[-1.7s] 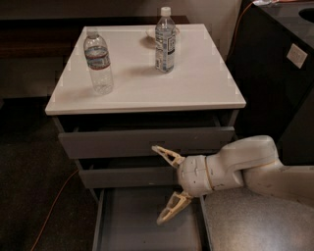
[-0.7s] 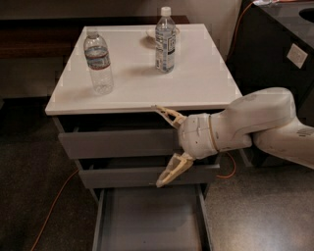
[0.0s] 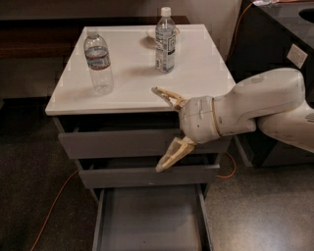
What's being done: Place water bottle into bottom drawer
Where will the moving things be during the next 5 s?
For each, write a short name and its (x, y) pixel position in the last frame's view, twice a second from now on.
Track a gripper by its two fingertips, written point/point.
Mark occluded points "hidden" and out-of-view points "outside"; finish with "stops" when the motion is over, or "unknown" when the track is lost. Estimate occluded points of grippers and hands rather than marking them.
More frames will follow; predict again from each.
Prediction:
robot gripper: (153, 89)/(158, 170) (157, 74)/(159, 152) (153, 59)/(149, 133) (141, 45)/(129, 115) (129, 40)/(109, 107) (128, 35)/(97, 94) (125, 32)/(91, 84) (122, 31)/(88, 77) (120, 29)/(85, 70) (105, 36)/(84, 59) (104, 39)/(87, 57)

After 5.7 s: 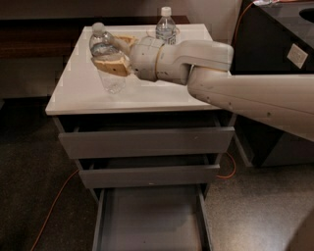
clear water bottle with red-trimmed label: (107, 60) (123, 83) (136, 110) (148, 136) (156, 151) (158, 162) (155, 167) (153, 170) (149, 177) (141, 187) (132, 199)
robot gripper: (110, 39)/(92, 59) (127, 61)/(108, 83) (142, 87)/(121, 109) (155, 114)/(134, 134) (161, 131)/(144, 150) (161, 144)/(148, 163) (156, 151)/(145, 171) (153, 155)/(144, 175) (150, 161)/(141, 181) (144, 171)/(133, 191) (135, 182)/(124, 202)

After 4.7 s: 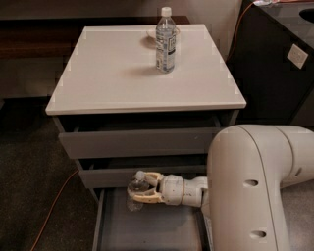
clear water bottle with red-trimmed label: (137, 191) (131, 202) (129, 211) (130, 215) (132, 219) (135, 221) (136, 224) (136, 225) stops
robot gripper: (141, 175)/(130, 195) (133, 185)/(123, 206) (129, 195)/(121, 215) (129, 200)/(123, 219) (131, 204)/(125, 224) (133, 207)/(128, 226) (134, 211)/(129, 229) (134, 212)/(130, 230) (135, 212)/(130, 230) (136, 210)/(131, 233) (137, 202)/(136, 246)

